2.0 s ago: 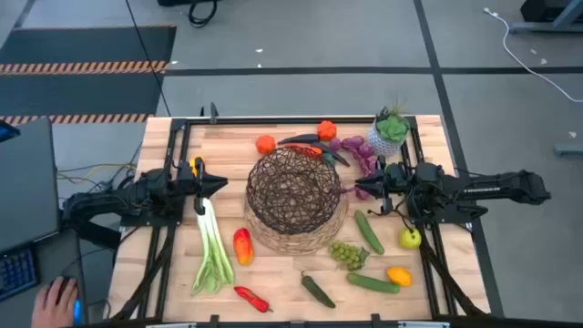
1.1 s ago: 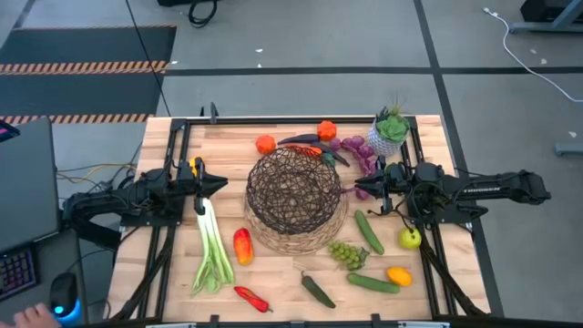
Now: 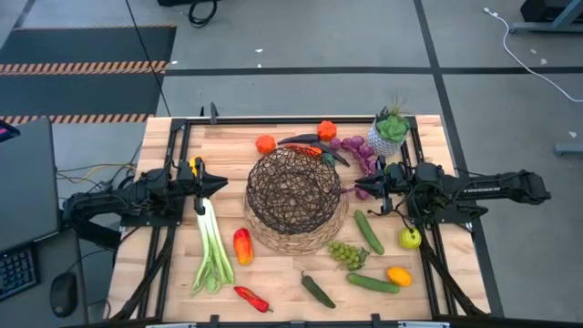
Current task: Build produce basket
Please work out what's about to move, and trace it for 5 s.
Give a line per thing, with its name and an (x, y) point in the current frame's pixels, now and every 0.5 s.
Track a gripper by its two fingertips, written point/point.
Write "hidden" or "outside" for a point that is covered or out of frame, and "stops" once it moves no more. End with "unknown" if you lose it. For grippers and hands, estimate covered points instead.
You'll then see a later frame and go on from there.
red-orange mango: (243, 247) (243, 247) (243, 247) (243, 247) (243, 247) (243, 247) (243, 247) (243, 247) (247, 243) (261, 227) (275, 212)
robot's left gripper: (228, 180)/(228, 183) (228, 180)/(228, 183) (228, 180)/(228, 183) (222, 174)/(221, 177) (237, 180)/(237, 184) (249, 212)/(247, 217) (252, 231)/(241, 246) (251, 241)/(235, 255) (246, 239)/(231, 250) (246, 239)/(236, 252) (267, 221)/(264, 238)
robot's right gripper: (354, 184)/(354, 181) (354, 184)/(354, 181) (354, 173)/(355, 170) stops

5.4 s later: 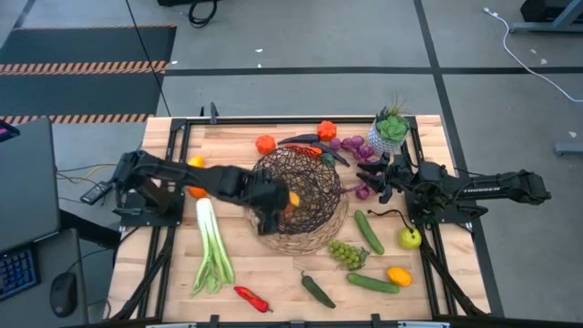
red-orange mango: (285, 200) (291, 200) (296, 193) (295, 189) stops
robot's left gripper: (277, 194)/(279, 213) (279, 186)/(282, 206) (289, 188)/(292, 206) (279, 185)/(282, 199) (258, 182)/(260, 194) (249, 184)/(249, 195) (249, 190)/(248, 202) (250, 193)/(249, 204) (250, 198)/(249, 207) stops
robot's right gripper: (356, 173)/(356, 164) (355, 176)/(356, 164) (355, 180)/(355, 165) (355, 189)/(354, 175) (352, 196)/(352, 180) (341, 214)/(341, 194) (346, 253)/(348, 235) (351, 262)/(356, 244) (349, 261)/(354, 244) (346, 253)/(348, 245) (347, 249)/(348, 247)

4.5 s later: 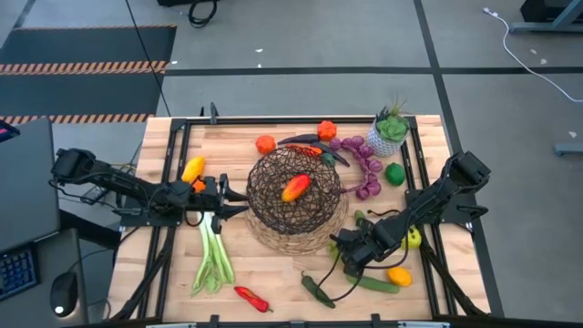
red-orange mango: (295, 188) (295, 188) (295, 188) (295, 188) (294, 188) (284, 183) stops
green grape bunch: (347, 255) (347, 248) (338, 230) (322, 202) (312, 190) stops
robot's left gripper: (250, 199)/(249, 207) (250, 200)/(249, 207) (250, 200)/(249, 207) (250, 200)/(250, 207) (250, 200)/(250, 208) (250, 201)/(250, 209) (250, 201)/(250, 209) (255, 224)/(251, 233) (268, 264)/(262, 276) (265, 282)/(252, 305) (258, 284)/(247, 305)
robot's right gripper: (346, 253)/(348, 245) (347, 249)/(348, 247) (343, 234)/(343, 231) (321, 195)/(322, 192) (311, 190)/(313, 183) (323, 191)/(327, 178) (343, 230)/(345, 217) (343, 241)/(346, 228) stops

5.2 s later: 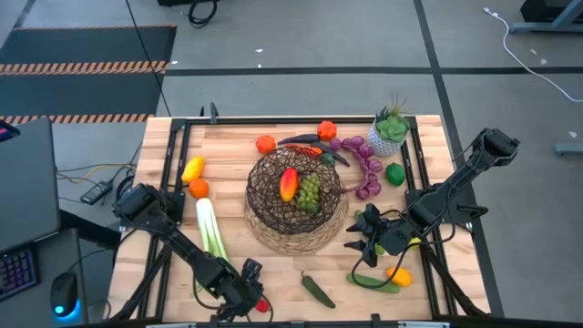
red chili pepper: (253, 298) (257, 293) (282, 258) (287, 207) (293, 215) stops
dark green pepper: (317, 291) (317, 291) (317, 291) (317, 291) (317, 291) (317, 291) (317, 291) (317, 291) (316, 290) (313, 290) (312, 277)
robot's left gripper: (256, 285)/(246, 304) (253, 291)/(252, 295) (281, 251)/(279, 257) (285, 193)/(285, 200) (279, 193)/(279, 212) (277, 221)/(277, 238) (263, 242)/(262, 259) (253, 248)/(254, 264) stops
robot's right gripper: (345, 245)/(346, 231) (344, 244)/(346, 230) (344, 244)/(346, 230) (344, 244)/(345, 230) (343, 246)/(344, 232) (335, 264)/(334, 247) (324, 282)/(326, 266) (316, 291)/(319, 276) (311, 296)/(314, 281) (310, 291)/(312, 279) (311, 282)/(311, 277)

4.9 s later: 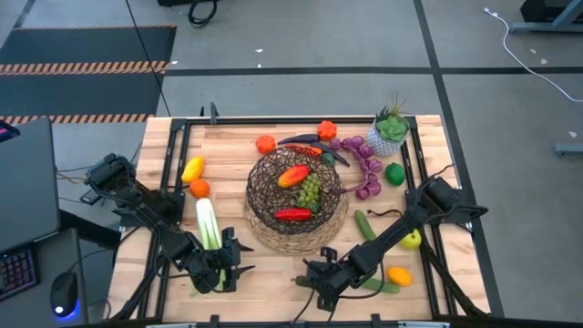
dark green pepper: (314, 283) (303, 250) (295, 197) (288, 199) stops
green cucumber: (369, 232) (369, 232) (369, 232) (369, 232) (369, 232) (369, 232) (369, 232) (369, 232) (369, 232) (365, 227) (343, 211)
robot's left gripper: (254, 251)/(254, 266) (254, 251)/(255, 266) (254, 250)/(255, 266) (254, 250)/(255, 265) (253, 250)/(255, 265) (255, 244)/(258, 258) (258, 241)/(261, 256) (258, 242)/(260, 257) (258, 242)/(261, 257) (258, 241)/(261, 256) (260, 233)/(265, 246)
robot's right gripper: (312, 284)/(312, 280) (300, 250)/(301, 244) (294, 200)/(296, 194) (291, 196)/(297, 181) (316, 201)/(322, 187) (350, 211)/(359, 199) (363, 225)/(373, 214) (366, 231)/(375, 221) (364, 234)/(373, 225) (363, 226)/(367, 220) (332, 206)/(336, 198)

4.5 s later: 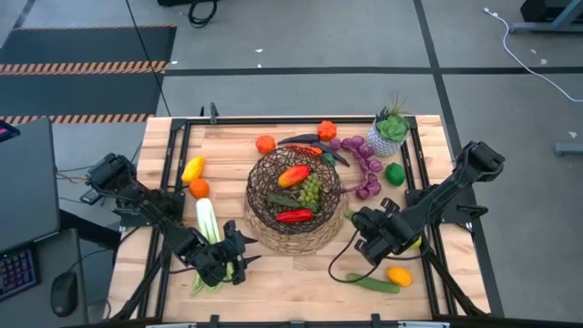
green cucumber: (365, 227) (343, 211) (321, 195) (305, 185) (300, 183) stops
robot's left gripper: (258, 241)/(261, 256) (260, 233)/(265, 246) (254, 225)/(258, 238) (240, 201)/(245, 210) (207, 182)/(213, 191) (189, 180)/(200, 194) (192, 179)/(205, 191) (190, 176)/(205, 186) (191, 179)/(206, 189) (186, 185)/(201, 195) (186, 190)/(201, 199)
robot's right gripper: (363, 226)/(367, 220) (332, 206)/(336, 198) (310, 190)/(313, 181) (303, 188)/(310, 171) (299, 191)/(307, 174) (294, 190)/(300, 173) (294, 194)/(299, 177) (294, 196)/(299, 179) (289, 198)/(293, 179) (291, 195)/(296, 175) (291, 195)/(296, 175)

